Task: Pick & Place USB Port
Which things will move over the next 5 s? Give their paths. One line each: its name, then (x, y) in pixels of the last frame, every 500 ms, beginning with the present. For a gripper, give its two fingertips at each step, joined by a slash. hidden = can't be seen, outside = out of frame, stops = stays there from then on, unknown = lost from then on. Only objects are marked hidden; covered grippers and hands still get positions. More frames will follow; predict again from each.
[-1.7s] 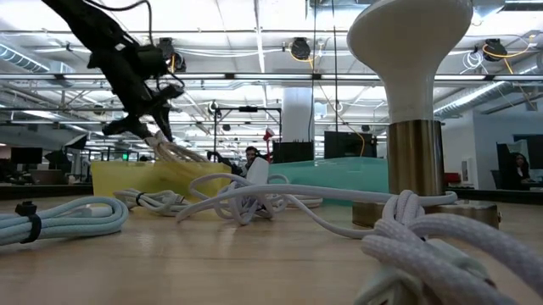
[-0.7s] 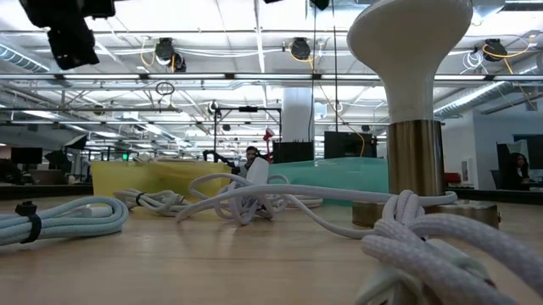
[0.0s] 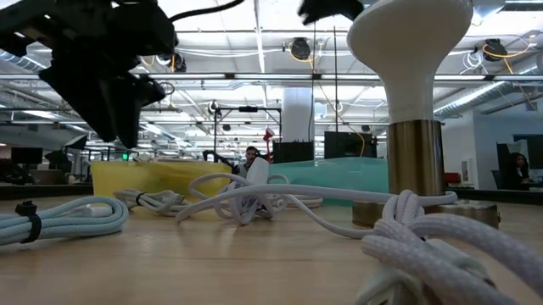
small grey cable bundle: (151, 202) (149, 202) (153, 173) hidden hidden hidden hidden hidden hidden hidden (314, 64)
robot's left gripper: (134, 146)/(114, 139) (158, 177)/(141, 179) (124, 211)/(121, 211) (240, 14)/(241, 12) outside outside outside outside outside outside (234, 5)/outside
robot's right gripper: (297, 16)/(301, 24) (318, 11)/(322, 20) (320, 8)/(323, 17) outside outside outside outside outside outside outside (317, 83)/(318, 85)

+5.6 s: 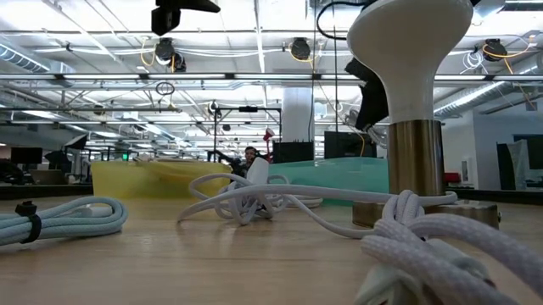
small grey cable bundle: (365, 130) (365, 149) (365, 161) hidden hidden hidden hidden hidden hidden hidden hidden
light blue braided cable: (51, 221) (51, 221) (51, 221) (51, 221) (51, 221) (51, 221) (51, 221) (59, 212) (119, 163) (267, 96) (338, 105)
robot's left gripper: (221, 8)/outside (221, 8)/outside (216, 18)/(218, 6) (135, 49)/(136, 32) (91, 47)/(99, 16) (35, 85)/(48, 65) outside/(20, 125) outside (162, 113)/(166, 112) (313, 24)/(315, 23) (342, 105)/(343, 104)
robot's right gripper: (359, 129)/(360, 129) (361, 157)/(363, 158) (349, 152)/(356, 153) (328, 50)/(334, 63) (362, 1)/(363, 20) outside outside outside outside outside outside

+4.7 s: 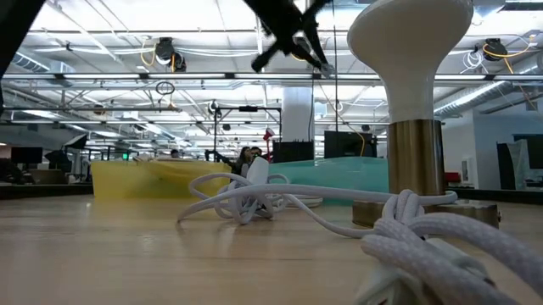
light blue braided cable: (327, 69) (345, 128) hidden hidden hidden hidden hidden hidden hidden hidden hidden
white coiled cable: (282, 201) (282, 201) (282, 201) (282, 201) (282, 201) (282, 201) (282, 201) (282, 201) (283, 201) (274, 183) (216, 110)
robot's left gripper: (326, 63)/(327, 62) (342, 122)/(343, 121) (325, 132)/(335, 125) (335, 63)/(345, 50) outside (195, 109)/(206, 111) (274, 134)/(285, 132) (242, 170)/(256, 170) (222, 196)/(248, 196) (235, 184)/(236, 184) (188, 100)/(189, 100)

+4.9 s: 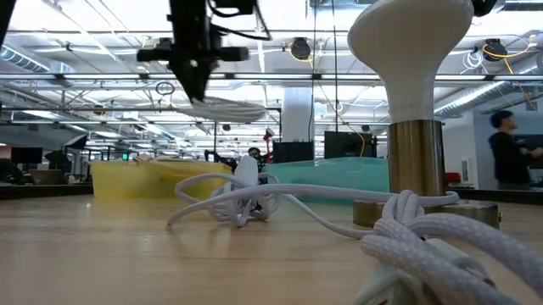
white coiled cable: (223, 110) (192, 114) (184, 141) (179, 158) stops
lavender braided cable: (445, 254) (445, 254) (445, 254) (445, 254) (445, 254) (445, 254) (445, 254) (445, 254) (445, 254) (448, 254) (464, 253)
robot's left gripper: (198, 110)/(199, 110) (168, 108)/(169, 108) (171, 134)/(172, 134) (152, 158)/(153, 158) (153, 147)/(161, 150) (181, 88)/(190, 83) outside outside outside (306, 136)/(433, 66) (311, 254)/(500, 212)

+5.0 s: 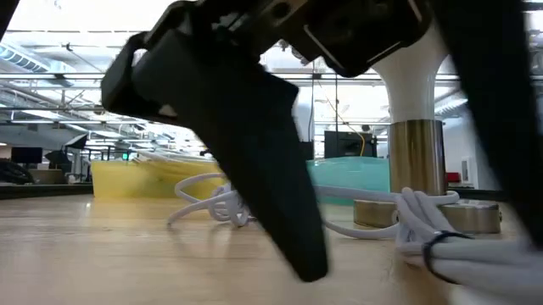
lavender braided cable: (465, 252) (470, 252) (500, 255) (505, 244) stops
robot's left gripper: (320, 253)/(518, 207) (412, 221)/outside (463, 250)/(520, 237) outside outside outside outside outside outside outside outside

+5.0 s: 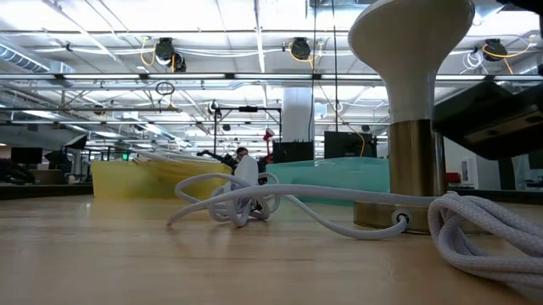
lavender braided cable: (505, 242) (505, 242) (505, 242) (505, 242) (505, 242) hidden hidden hidden (355, 146) (357, 155) hidden
robot's right gripper: outside (519, 197)/(519, 197) outside outside outside/(539, 199) outside outside outside (330, 100)/(332, 101) (368, 163)/(370, 162) (335, 125)/(348, 132)

